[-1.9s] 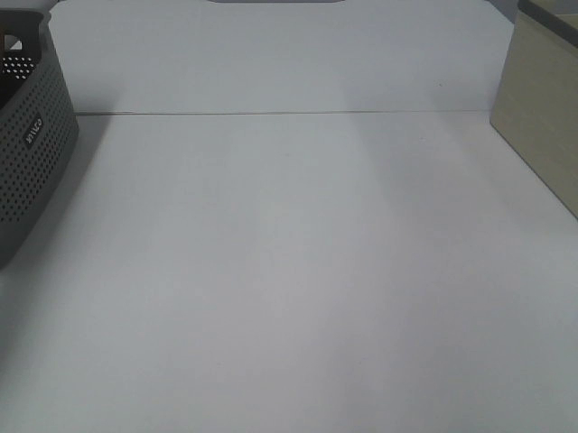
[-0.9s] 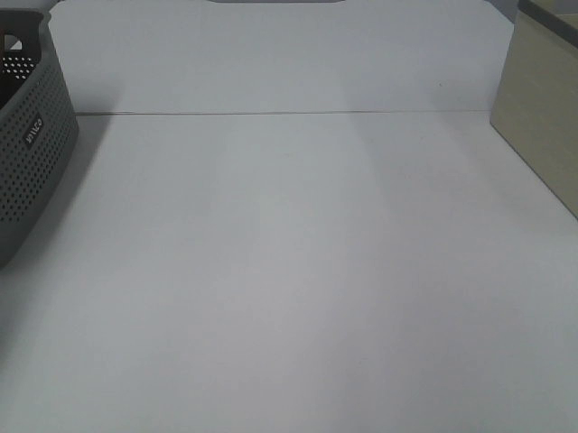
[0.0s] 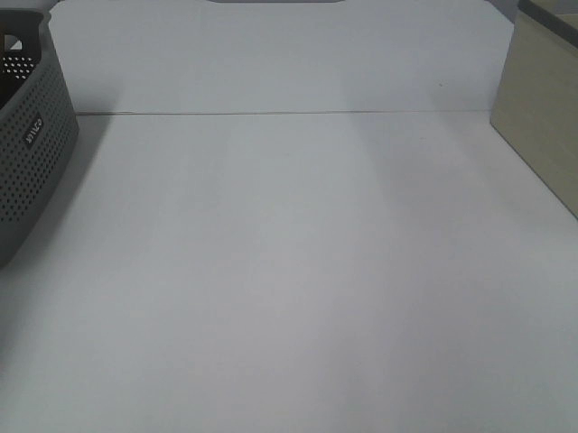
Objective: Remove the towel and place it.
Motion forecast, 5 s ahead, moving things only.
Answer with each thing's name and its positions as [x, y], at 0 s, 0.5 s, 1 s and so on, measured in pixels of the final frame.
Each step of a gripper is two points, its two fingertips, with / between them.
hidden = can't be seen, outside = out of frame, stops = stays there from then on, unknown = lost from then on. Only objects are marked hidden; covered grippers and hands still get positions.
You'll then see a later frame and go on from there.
brown towel: [2, 54] [2, 48] [5, 46] [36, 53] [98, 63] [122, 79] [124, 83] [115, 83] [122, 83] [134, 70] [213, 67]
right gripper: outside outside outside outside [503, 134]/[527, 106] [354, 109]/[388, 70] [210, 146]/[239, 97] [153, 164]/[195, 111] [162, 142]/[197, 117] [224, 90]/[237, 79] [287, 18]/[293, 9]

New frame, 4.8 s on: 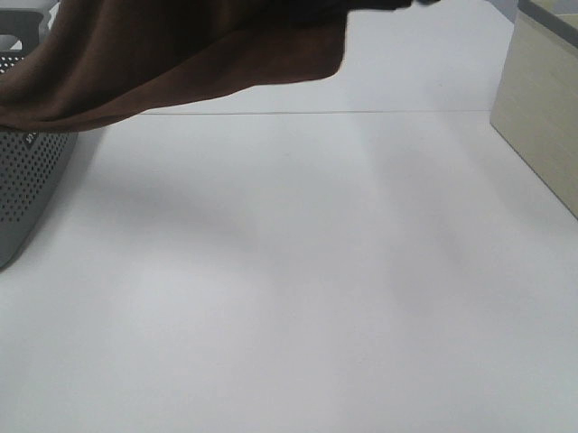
brown towel: [149, 52] [309, 90] [348, 104] [233, 65] [260, 60] [261, 63] [283, 65] [280, 66] [279, 68] [274, 69] [261, 75]

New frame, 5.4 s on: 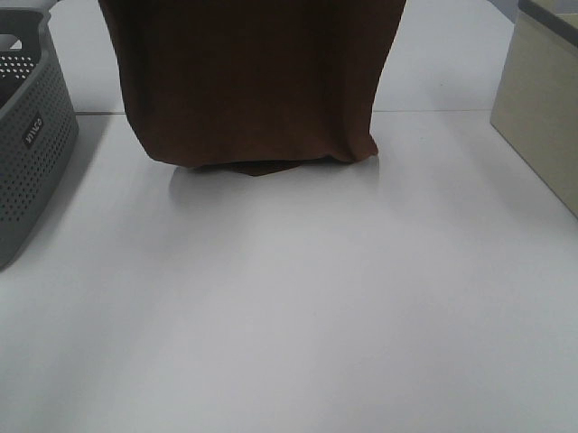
brown towel: [251, 79] [248, 97] [256, 113] [267, 132] [271, 247] [292, 316] [314, 323] stops
left gripper: outside outside outside outside [16, 263]/[16, 272] [18, 341]/[18, 350] outside outside outside outside [266, 390]/[184, 356]
right gripper: outside outside outside outside outside [573, 323]/[574, 332] [560, 363]/[567, 369] [561, 408]/[570, 412] outside outside [480, 243]/[550, 239]

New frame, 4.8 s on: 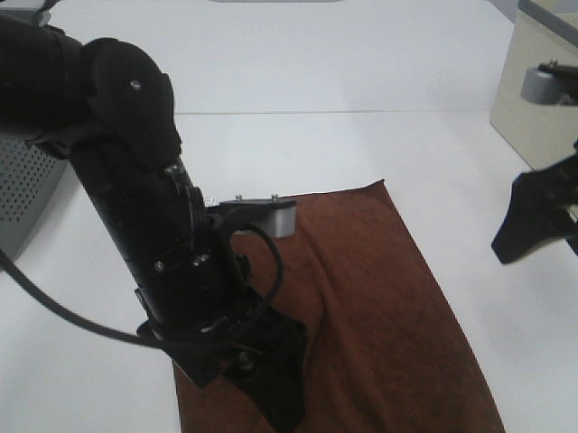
brown towel: [316, 327] [316, 327] [316, 327] [316, 327] [316, 327] [316, 327] [317, 327] [317, 327] [315, 321] [303, 302] [292, 283]
left gripper: [287, 429]/[202, 386] [234, 330]/[156, 311] [181, 231]/[109, 236] [195, 226]/[129, 239] [211, 221]/[151, 238] [213, 217]/[155, 237] [210, 221]/[164, 239] [206, 218]/[174, 242] [197, 187]/[189, 231] [202, 145]/[192, 178] [207, 104]/[195, 126]
right gripper: [499, 257]/[576, 253] [451, 222]/[510, 219] [402, 186]/[443, 186] [386, 184]/[420, 182] [376, 189]/[408, 189] [368, 190]/[399, 191] [357, 194]/[388, 192] [351, 200]/[377, 195] [360, 193]/[368, 193] [357, 145]/[368, 152] [354, 98]/[368, 112]

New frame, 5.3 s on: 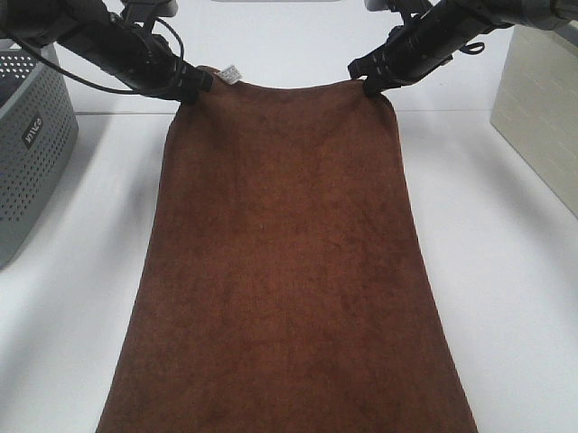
brown towel: [285, 272] [282, 261] [283, 266] [281, 276] [280, 279] [280, 283] stops
left gripper: [210, 81]/[197, 97] [209, 69]/[200, 75] [212, 85]/[204, 90] [215, 96]/[207, 101] [217, 94]/[209, 103] [219, 92]/[211, 104] [223, 89]/[214, 105] [221, 54]/[209, 68] [216, 66]/[204, 75] [221, 98]/[210, 107] [224, 121]/[215, 130]
right gripper: [352, 72]/[368, 90] [350, 55]/[368, 65] [346, 66]/[366, 75] [342, 88]/[362, 96] [340, 96]/[358, 102] [338, 104]/[354, 107] [334, 116]/[358, 115] [338, 105]/[382, 99] [349, 91]/[394, 86] [352, 100]/[397, 97] [355, 106]/[399, 105]

